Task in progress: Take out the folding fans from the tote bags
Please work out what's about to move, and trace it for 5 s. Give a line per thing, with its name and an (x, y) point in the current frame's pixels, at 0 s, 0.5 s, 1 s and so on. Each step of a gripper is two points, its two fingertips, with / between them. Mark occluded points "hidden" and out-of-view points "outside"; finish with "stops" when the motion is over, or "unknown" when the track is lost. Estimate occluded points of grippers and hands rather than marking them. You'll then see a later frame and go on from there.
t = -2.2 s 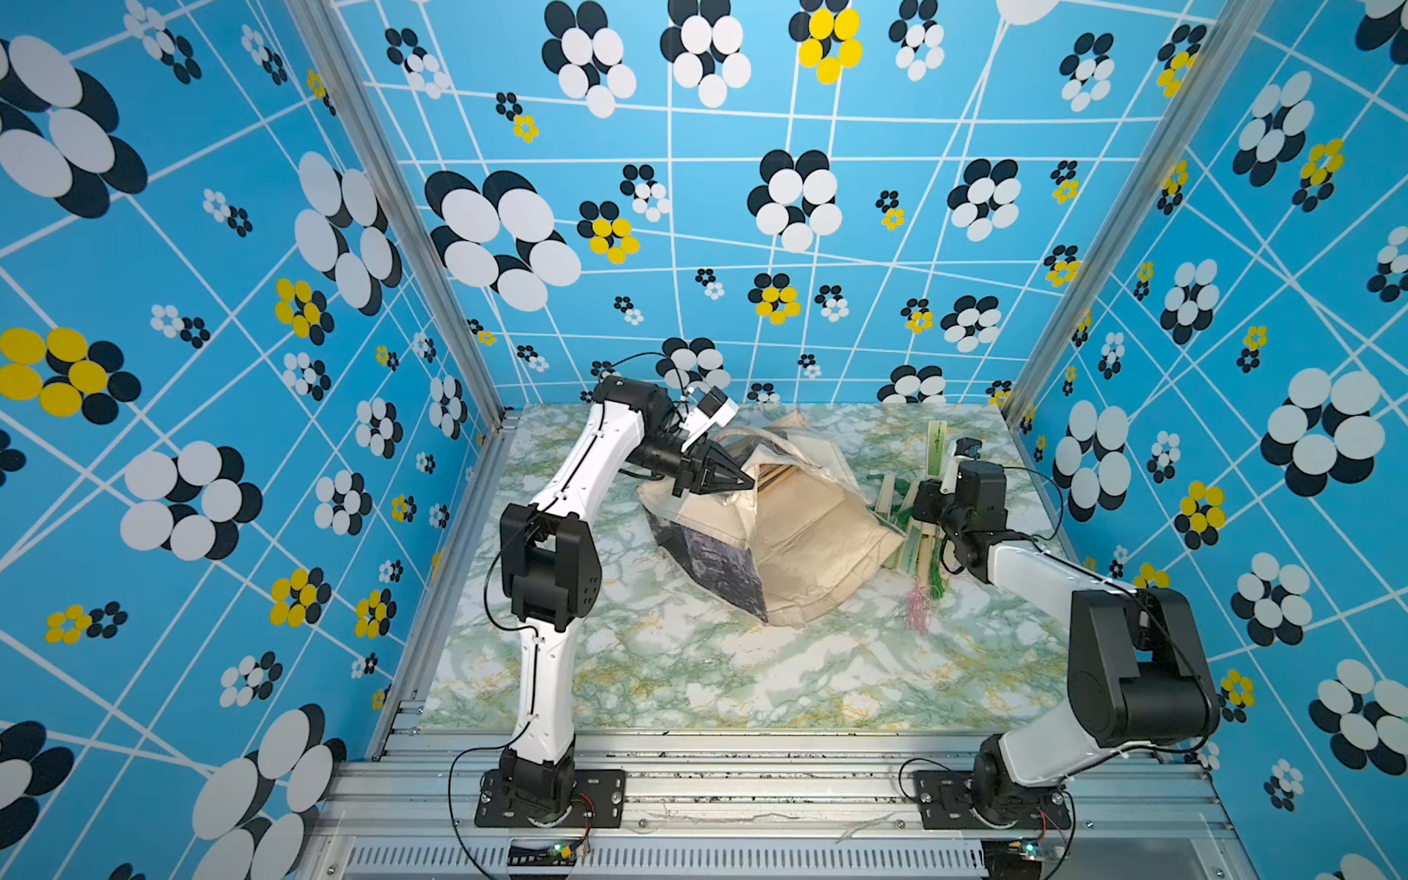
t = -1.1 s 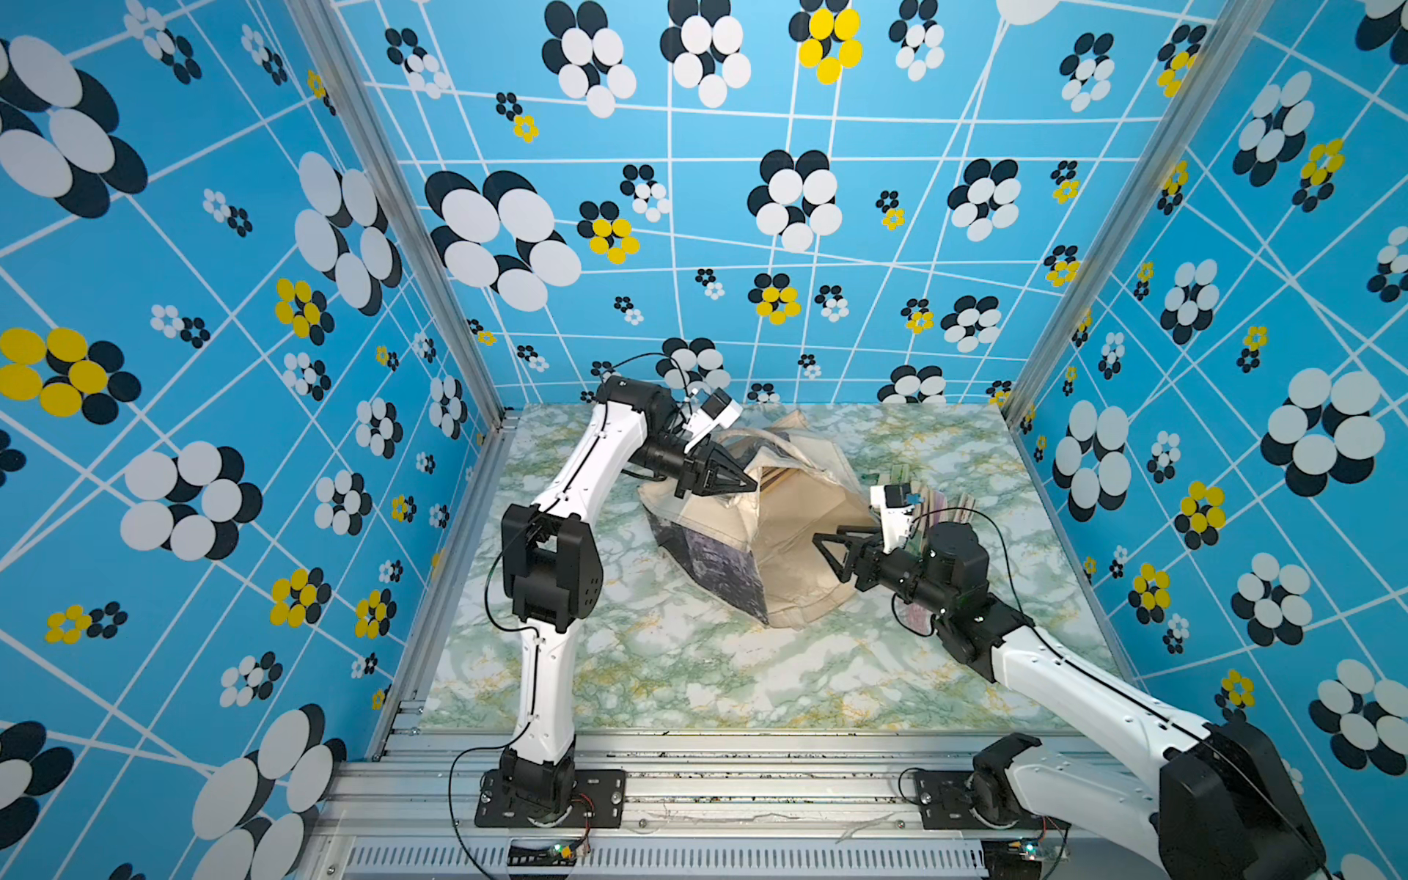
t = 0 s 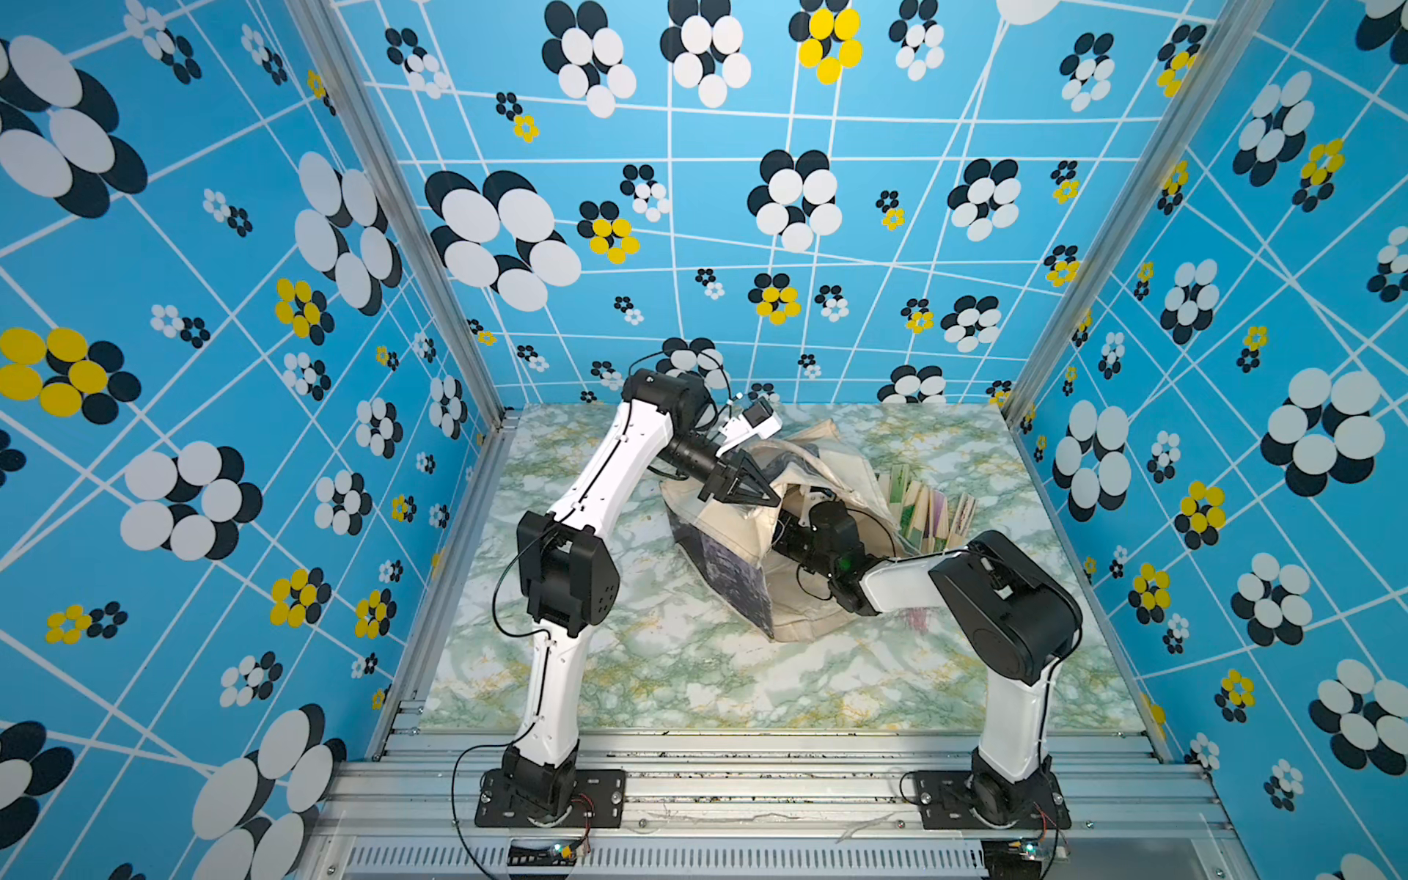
pink folding fan: hidden hidden hidden hidden hidden (792, 515) (798, 532) (809, 546) (840, 548) (879, 550) (940, 516)
robot's left gripper: (779, 500)/(779, 502) (782, 508)/(781, 510) (782, 512)/(781, 515) (781, 514)/(780, 517) (779, 517)/(778, 519) (773, 499)/(771, 502) (769, 494)/(768, 497) (767, 489)/(766, 492) (768, 487)/(767, 489) (766, 486)/(765, 489) (757, 480)/(756, 483)
robot's right gripper: (751, 514)/(769, 524) (756, 508)/(766, 523) (755, 500)/(761, 514) (763, 497)/(767, 505) (766, 494)/(767, 497) (766, 512)/(767, 514) (767, 545)/(769, 545) (793, 560)/(796, 560) (838, 574)/(842, 572) (864, 588)/(868, 585) (933, 534)/(939, 534)

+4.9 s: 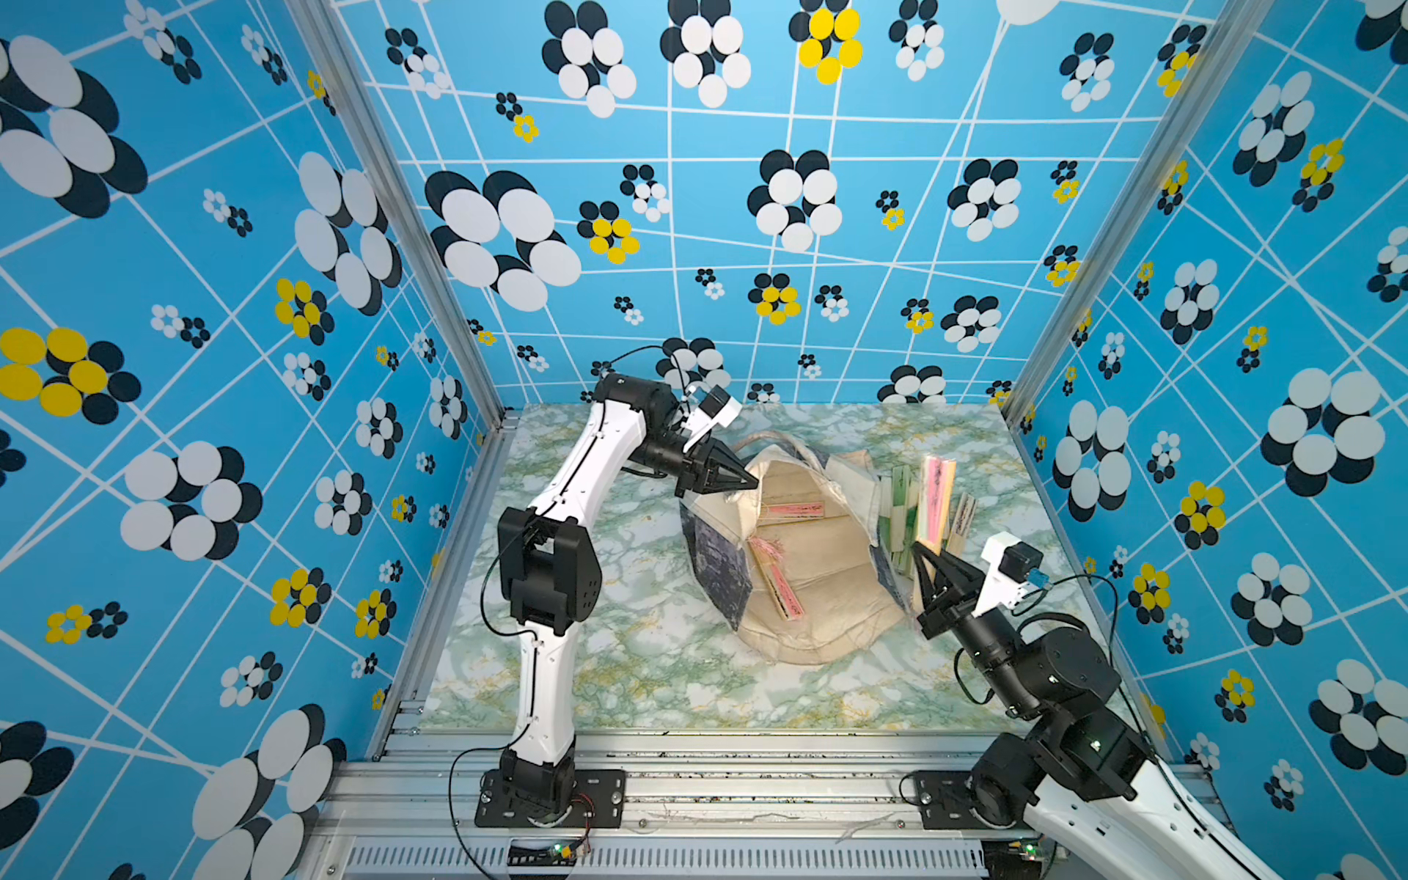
pink folding fan: (928, 521) (984, 497) (942, 489) (913, 517) stops
robot's right gripper: (915, 545)/(919, 543) (974, 517)/(979, 519) (934, 494)/(937, 495) (924, 496)/(947, 509) (916, 524)/(936, 530) (854, 565)/(872, 556) (780, 588)/(803, 570) (761, 579)/(787, 561) (783, 584)/(809, 562) (835, 584)/(864, 561) (818, 593)/(845, 568)

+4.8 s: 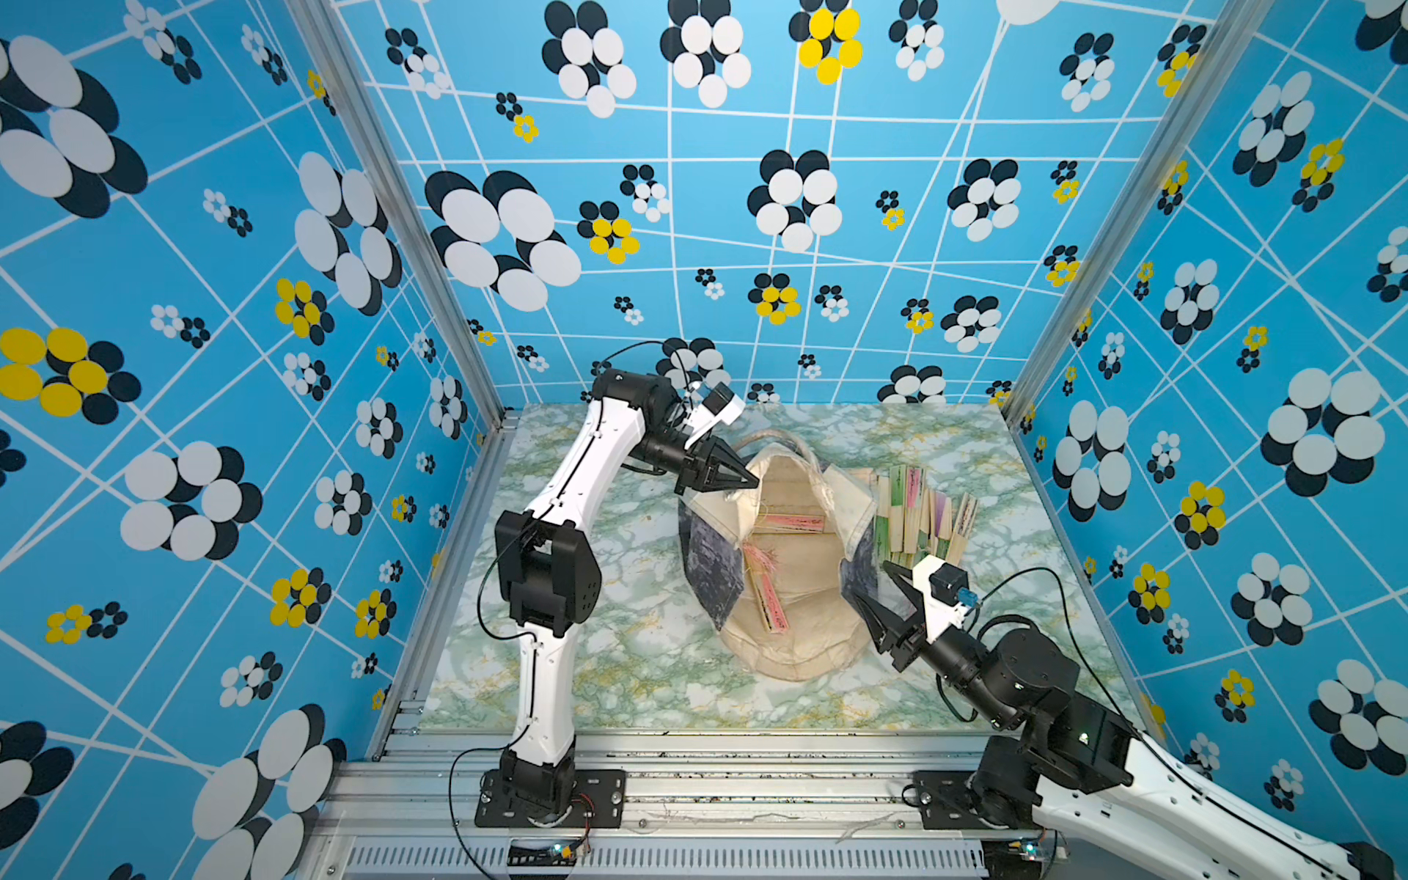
pink folding fan: (763, 587) (763, 587) (761, 585) (759, 585) hidden hidden (774, 572) (789, 578) (847, 570) (940, 545) (963, 522)
robot's right gripper: (852, 590)/(882, 566) (769, 598)/(794, 572) (755, 591)/(787, 571) (732, 562)/(769, 546) (750, 569)/(782, 556) (772, 566)/(783, 562) (774, 568)/(778, 567) (786, 591)/(789, 589) (855, 607)/(857, 604) (952, 567)/(957, 566) (954, 552)/(960, 552)

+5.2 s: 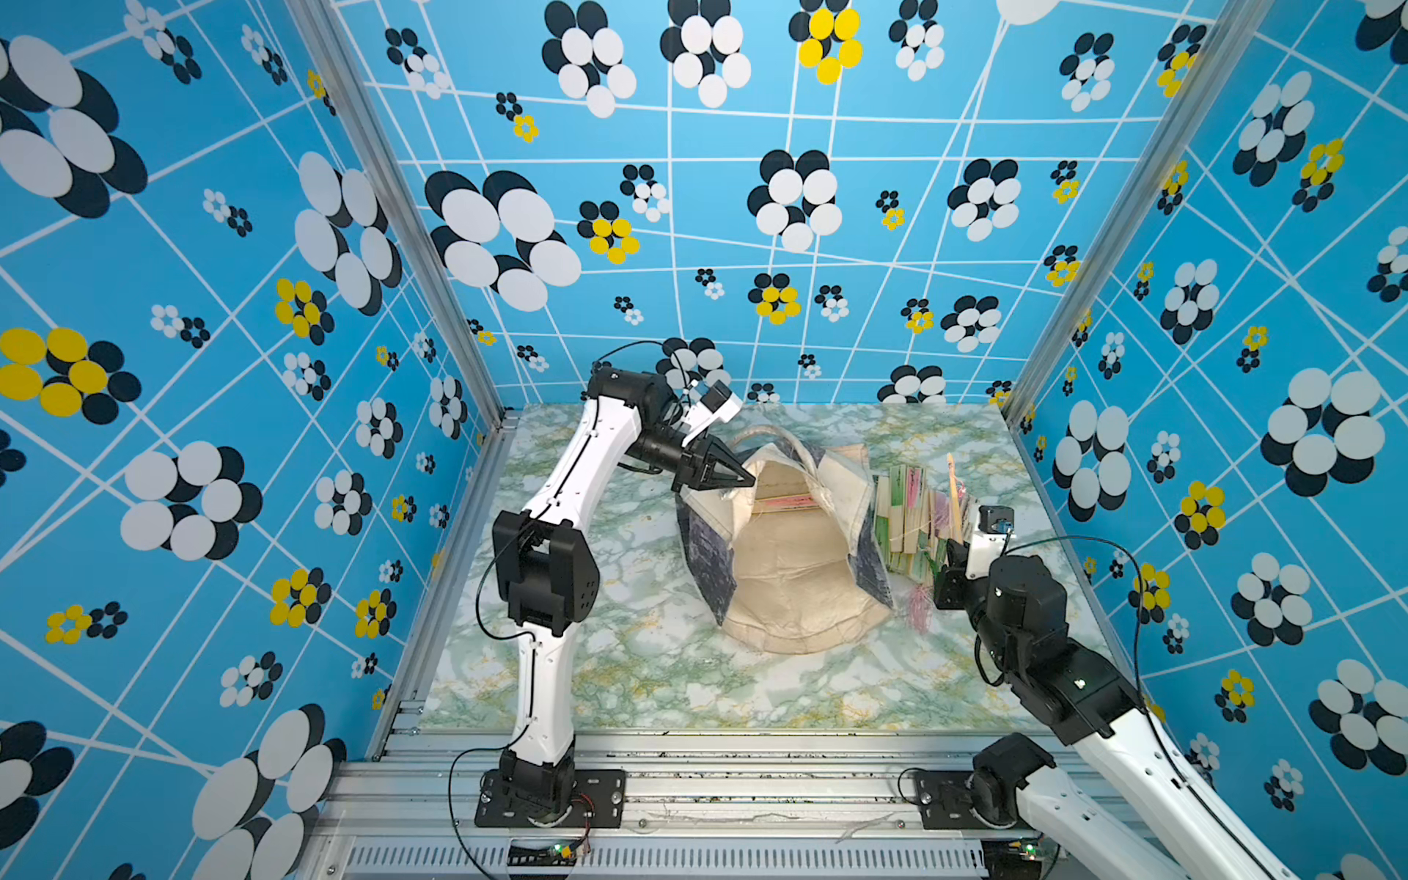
pink folding fan: (955, 515) (935, 524) stops
robot's left gripper: (754, 479)/(754, 481) (755, 480)/(755, 482) (756, 481)/(755, 483) (755, 481)/(755, 483) (755, 481)/(755, 483) (755, 480)/(755, 482) (755, 480)/(755, 482) (763, 487)/(763, 489) (770, 496)/(769, 498) (771, 508)/(771, 510) (757, 489)/(756, 491)
robot's right gripper: (950, 543)/(955, 543) (931, 539)/(934, 539) (914, 527)/(940, 531) (913, 527)/(949, 531) (850, 556)/(878, 540) (773, 575)/(801, 541) (766, 568)/(789, 533) (767, 542)/(778, 507) (750, 523)/(755, 490) (743, 511)/(744, 499) (754, 531)/(756, 520)

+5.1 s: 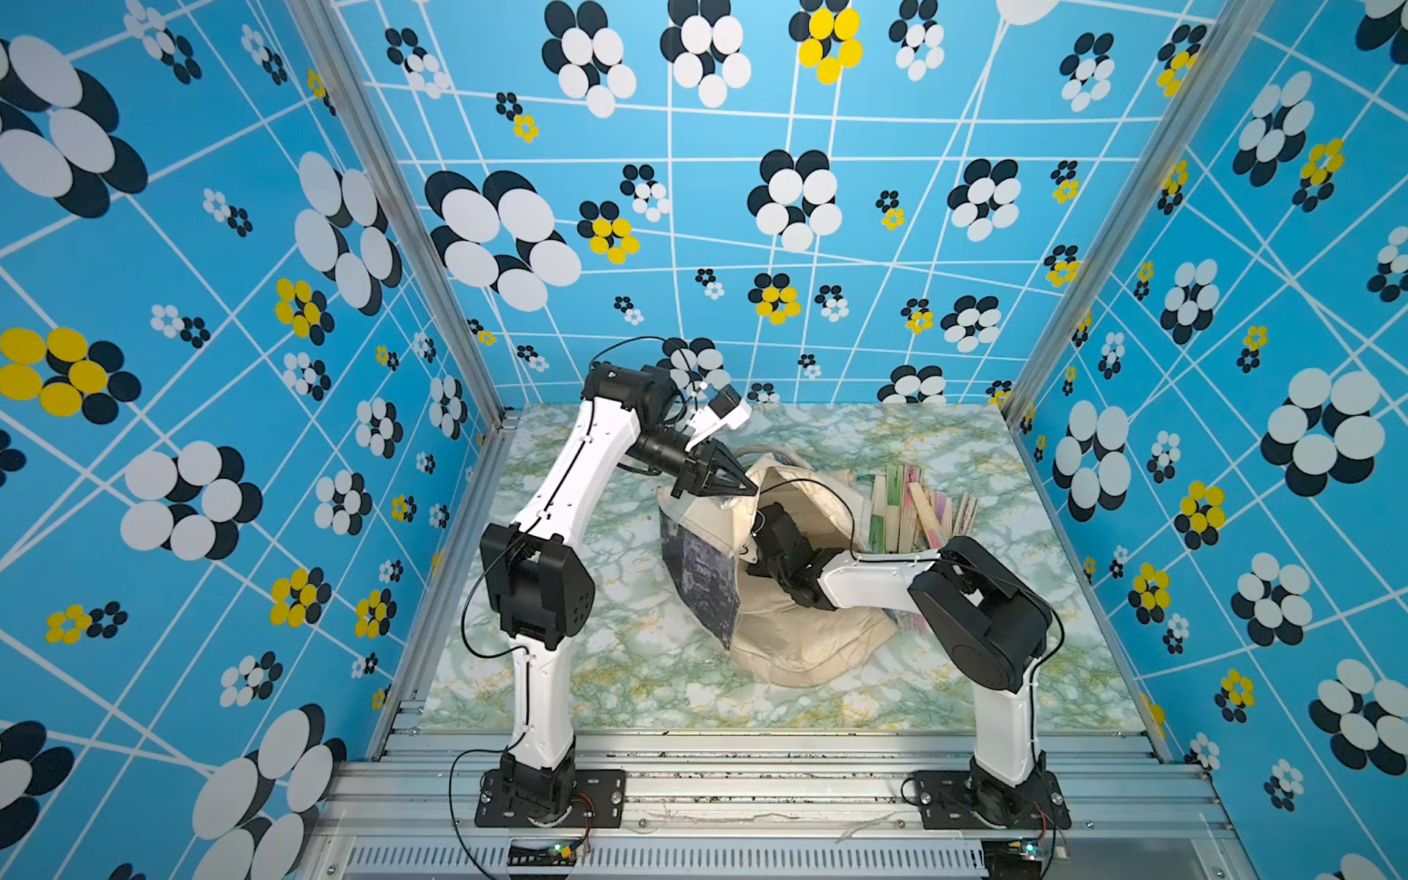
beige tote bag: (772, 565) (765, 555) (754, 539) (748, 525) (750, 524) (750, 524) (750, 524) (750, 524) (750, 524) (748, 524) (742, 511)
pink folding fan with tassel: hidden (759, 554) (781, 546) (858, 500) (920, 468) (918, 489) (904, 509) stops
robot's left gripper: (756, 487)/(755, 490) (743, 468)/(742, 471) (725, 451)/(725, 453) stops
robot's right gripper: (752, 535)/(754, 524) (757, 549)/(761, 539) (768, 553)/(776, 542) (835, 517)/(848, 506) (923, 487)/(936, 488) (914, 473)/(924, 476) (906, 498)/(928, 510) (904, 520)/(930, 531) (854, 576)/(878, 580) (824, 602)/(857, 609) (794, 577)/(802, 579)

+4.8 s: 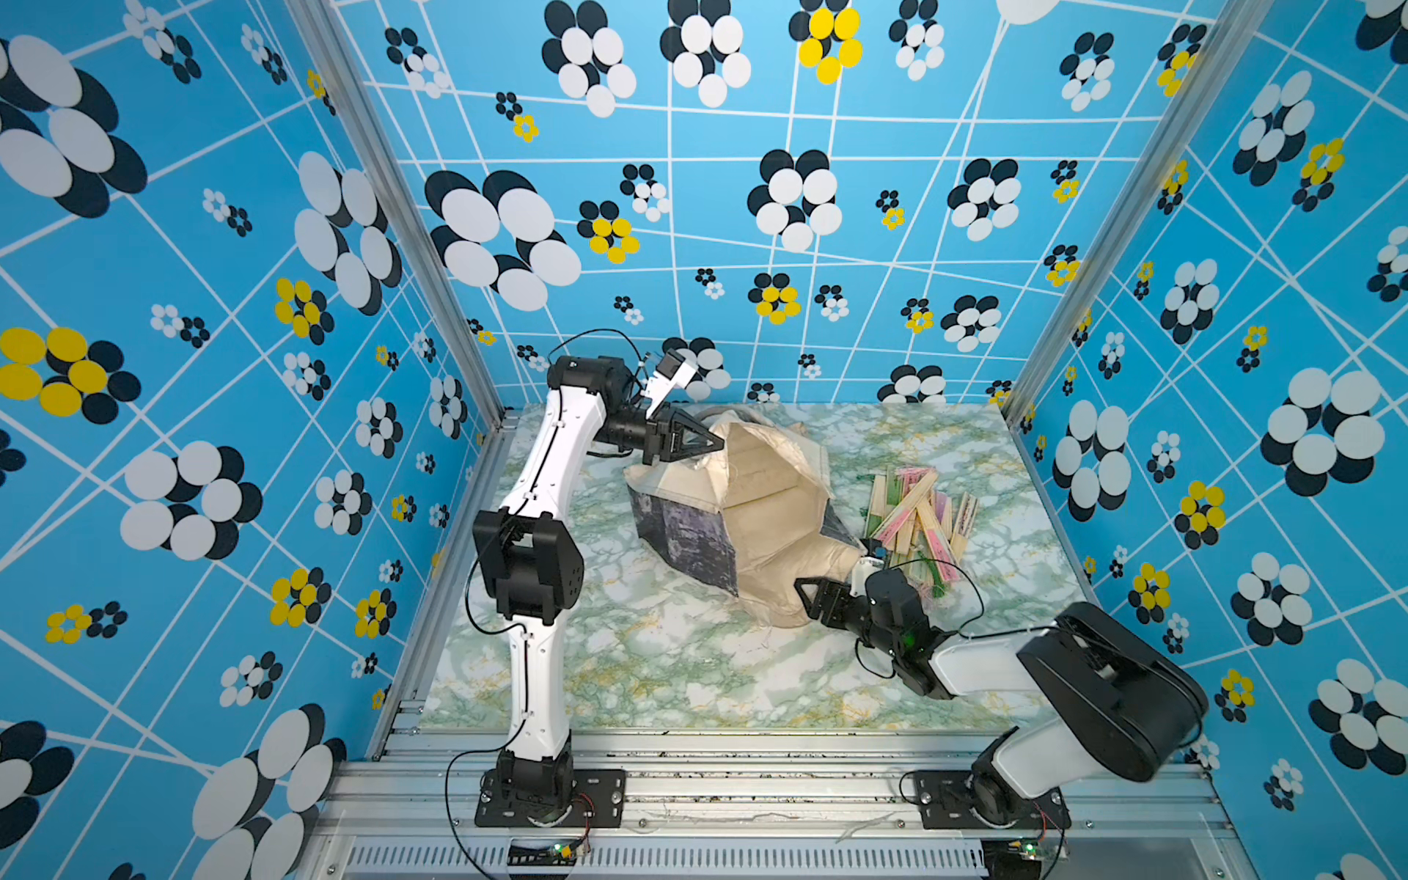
beige tote bag: (744, 519) (739, 499) (777, 440) (774, 460) (763, 470) stops
robot's left gripper: (723, 442)/(722, 444) (715, 438)/(715, 439) (709, 436)/(708, 437) (706, 464)/(709, 464) (684, 463)/(689, 462) (664, 475)/(695, 467) (657, 449)/(697, 443) (632, 430)/(676, 429) (581, 498)/(633, 497) (559, 519)/(609, 514) (577, 523)/(627, 527)
robot's right gripper: (797, 583)/(824, 589) (788, 550)/(789, 550) (806, 445)/(809, 445) (820, 486)/(822, 487) (805, 499)/(815, 505) (798, 501)/(825, 514) (811, 480)/(848, 489) (834, 507)/(875, 505) (893, 535)/(943, 529) (899, 537)/(947, 534) (916, 530)/(968, 535)

